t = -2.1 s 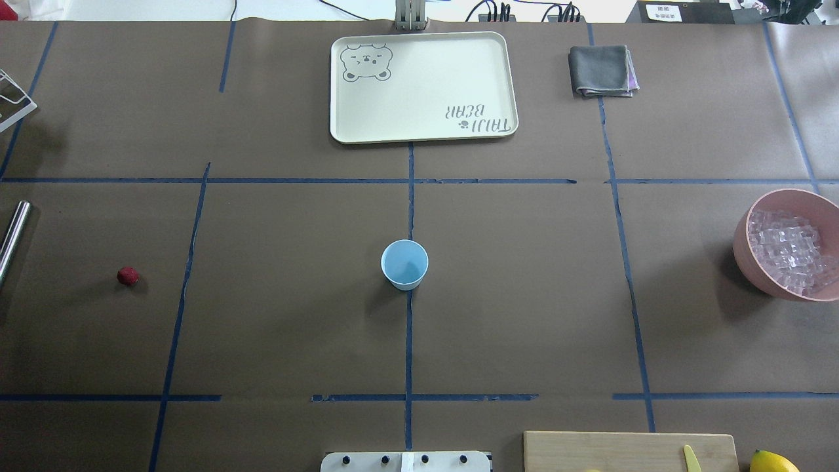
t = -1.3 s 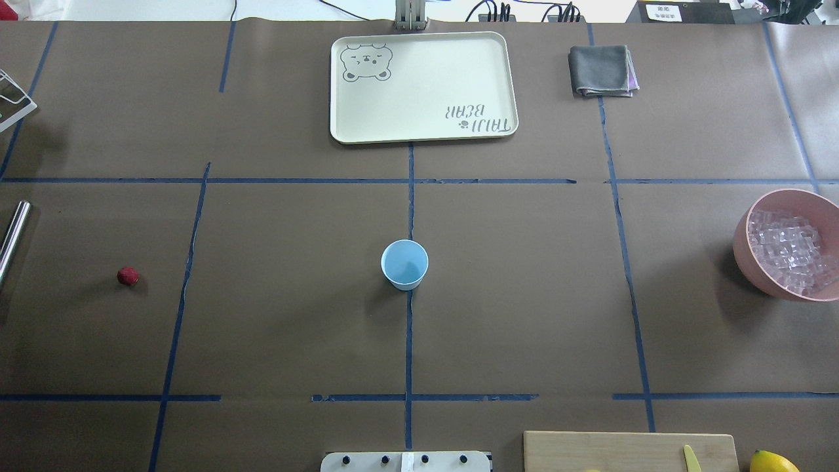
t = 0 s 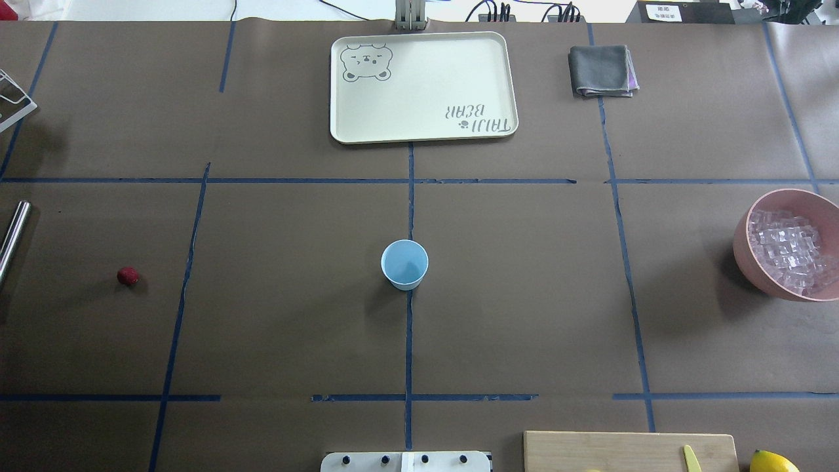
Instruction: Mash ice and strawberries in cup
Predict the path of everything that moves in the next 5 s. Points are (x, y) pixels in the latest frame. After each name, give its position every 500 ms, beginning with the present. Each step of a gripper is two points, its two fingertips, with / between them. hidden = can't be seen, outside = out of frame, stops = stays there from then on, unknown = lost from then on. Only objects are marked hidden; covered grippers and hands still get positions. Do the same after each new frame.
clear ice cube: (792, 261) (792, 261) (792, 261) (792, 261) (792, 261) (792, 261) (792, 261) (792, 261) (792, 261) (779, 252) (673, 238)
robot's right gripper: outside (838, 238)/outside (808, 254)/outside (797, 261)/outside (791, 265)/(837, 265) (786, 261)/(832, 260) (784, 259)/(829, 258) (786, 260)/(821, 260) (792, 260)/(807, 260) (775, 248)/(789, 247) (674, 218)/(688, 221)

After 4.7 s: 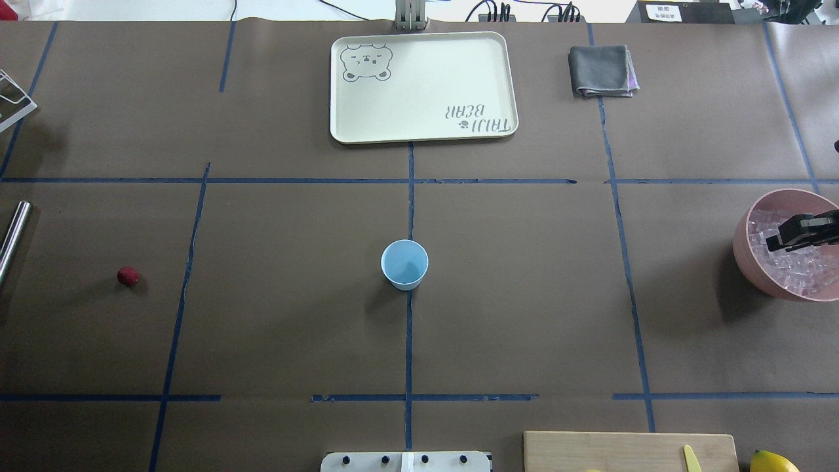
clear ice cube: (772, 248) (586, 230) (437, 252) (403, 261) (404, 266) stops
robot's right gripper: (750, 236)/(764, 236) (581, 219)/(595, 223) (414, 251)/(429, 256) (396, 256)/(411, 261) (389, 261)/(418, 270) (413, 243)/(464, 258) (548, 226)/(602, 231) (688, 230)/(743, 230) (758, 243)/(815, 247) (785, 254)/outside (778, 250)/(832, 253)

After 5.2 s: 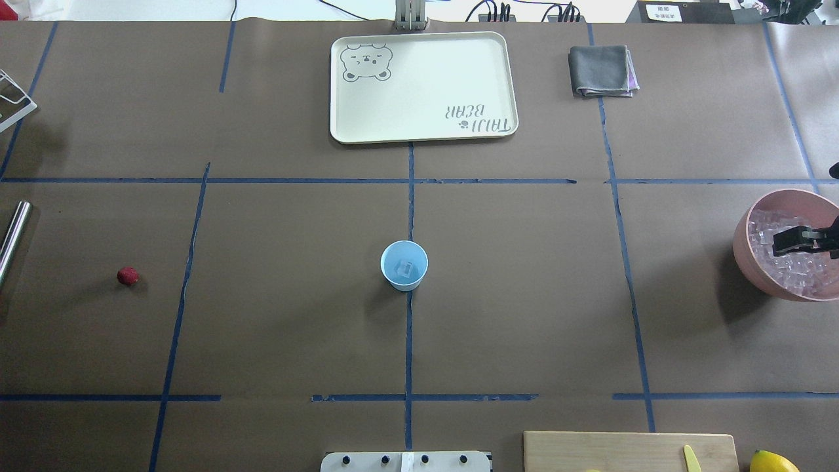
clear ice cube: (780, 246) (780, 246) (780, 246) (782, 244) (772, 241) (661, 241) (550, 241) (467, 245) (443, 255) (420, 266) (402, 274)
robot's right gripper: (777, 249)/(829, 251) (774, 246)/(822, 247) (775, 245)/(816, 247) (787, 246)/(803, 246) (780, 238)/(796, 239) (720, 221)/(735, 225) (550, 224)/(563, 233) (427, 241)/(441, 249) (398, 254)/(413, 262) (392, 255)/(422, 270) (442, 221)/(491, 244)

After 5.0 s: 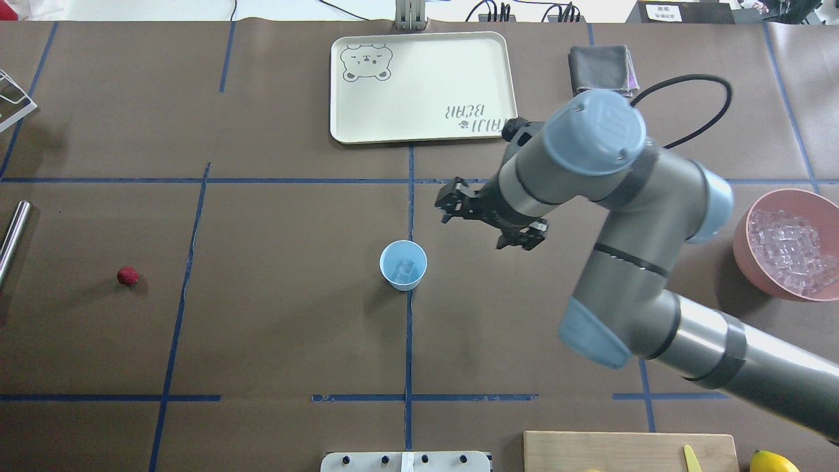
clear ice cube: (780, 244) (780, 244) (780, 244) (780, 244) (780, 244) (780, 244) (780, 244) (780, 244) (780, 244) (773, 236) (748, 221)
robot's right gripper: (445, 220)/(494, 244) (612, 219)/(664, 227) (748, 219)/(799, 210) (791, 231)/(832, 206) (793, 236)/(832, 211) (786, 240)/(824, 216) (777, 244)/(812, 220) (775, 248)/(808, 226) (780, 243)/(794, 234) (774, 233)/(785, 226) (742, 217)/(755, 212)

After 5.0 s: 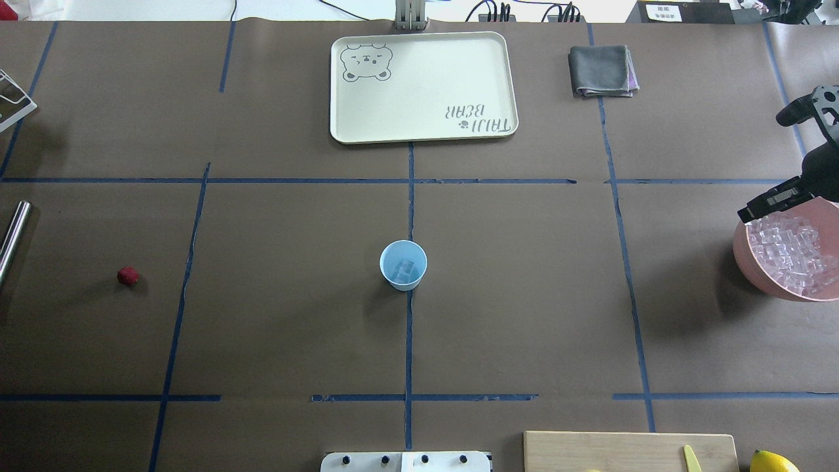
clear ice cube: (747, 220) (650, 212) (527, 233) (418, 261) (409, 262) (409, 266) stops
robot's left gripper: outside outside outside outside outside outside outside outside (36, 244)/(84, 244) (89, 263)/(137, 262) (101, 270)/(148, 269)
robot's right gripper: (741, 217)/(753, 212) (638, 206)/(652, 207) (484, 244)/(499, 248) (412, 256)/(427, 261) (402, 255)/(417, 260) (398, 254)/(419, 260) (403, 239)/(454, 256) (517, 206)/(569, 220) (621, 200)/(673, 207) (644, 205)/(695, 209) (644, 205)/(695, 209)

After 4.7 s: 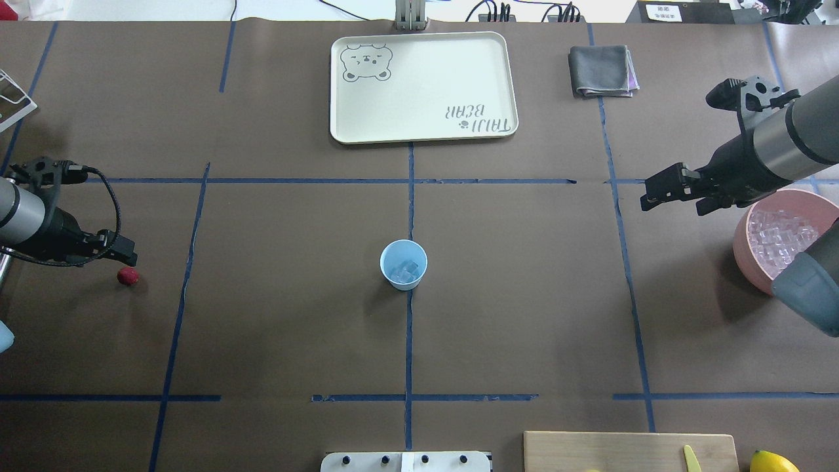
red strawberry: (128, 275) (128, 275) (128, 275) (153, 262) (186, 244) (258, 233) (357, 233) (394, 249) (401, 258) stops
robot's left gripper: (97, 266)/(145, 265) (100, 272)/(147, 271) (102, 276)/(149, 276) (109, 276)/(150, 277) (153, 260)/(168, 260) (256, 214)/(271, 209) (359, 235)/(374, 229) (390, 248)/(406, 243) (386, 253)/(415, 243) (319, 225)/(367, 207) (155, 205)/(201, 208)
robot's right gripper: (644, 205)/(695, 209) (643, 204)/(695, 208) (643, 204)/(695, 208) (643, 204)/(695, 208) (644, 204)/(695, 208) (646, 206)/(697, 210) (647, 207)/(698, 211) (647, 207)/(698, 211) (647, 207)/(699, 211) (671, 199)/(723, 202) (743, 198)/(797, 192)

